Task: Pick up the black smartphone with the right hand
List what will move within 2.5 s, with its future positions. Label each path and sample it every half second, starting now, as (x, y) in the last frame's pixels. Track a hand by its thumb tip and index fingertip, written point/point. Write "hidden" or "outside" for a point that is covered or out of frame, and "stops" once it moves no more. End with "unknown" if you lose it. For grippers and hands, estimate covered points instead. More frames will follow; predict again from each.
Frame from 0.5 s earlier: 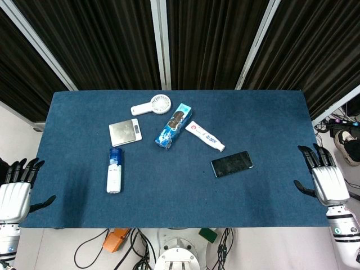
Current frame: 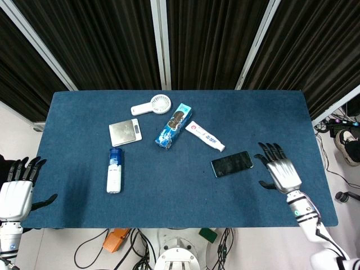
black smartphone: (232, 164) (232, 164) (232, 164) (232, 162) (237, 165) (242, 170)
right robot hand: (260, 182)/(255, 156) (239, 175)/(232, 153) (237, 173)/(229, 153) (237, 170)/(229, 153) (242, 170)/(234, 158) (246, 174)/(240, 163)

